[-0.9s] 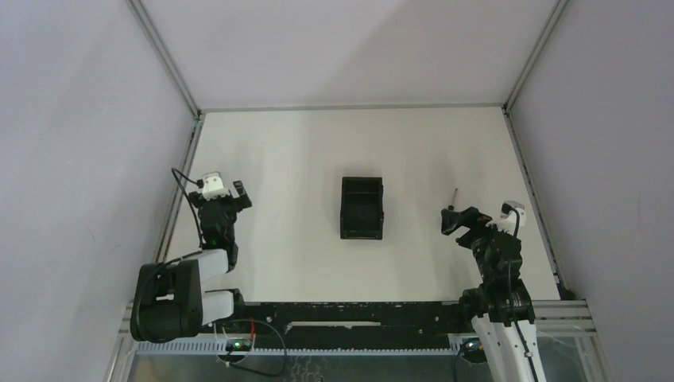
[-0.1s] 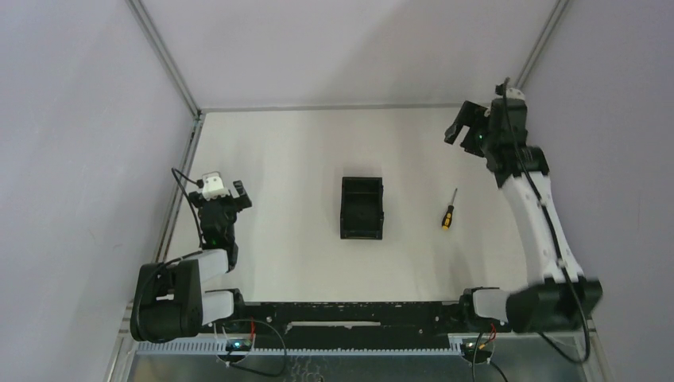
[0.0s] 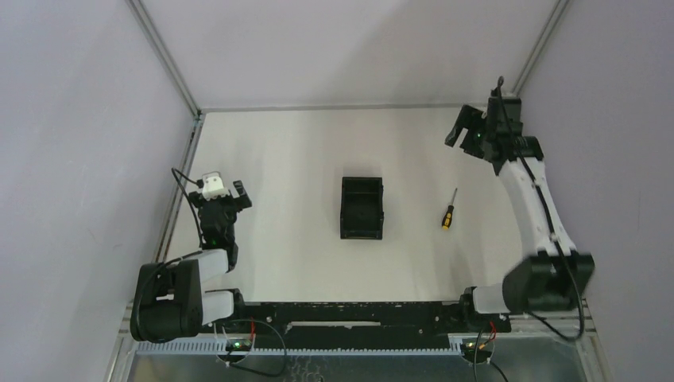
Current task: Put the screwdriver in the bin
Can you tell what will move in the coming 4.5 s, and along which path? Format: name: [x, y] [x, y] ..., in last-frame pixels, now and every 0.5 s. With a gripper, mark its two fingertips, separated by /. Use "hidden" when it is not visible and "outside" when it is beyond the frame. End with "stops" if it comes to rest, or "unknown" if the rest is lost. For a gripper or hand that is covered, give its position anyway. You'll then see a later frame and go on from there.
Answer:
yellow and black screwdriver: [450, 210] [450, 210] [452, 205] [450, 189] [371, 196] [360, 209] stops
right gripper: [449, 145]/[464, 151] [444, 196]/[459, 202] [447, 208]/[455, 210] [446, 192]/[451, 193] [368, 195]/[374, 194] [356, 206]/[361, 204] [364, 203]/[375, 200] [373, 198]/[390, 195] [395, 206]/[414, 205] [420, 228]/[438, 232]

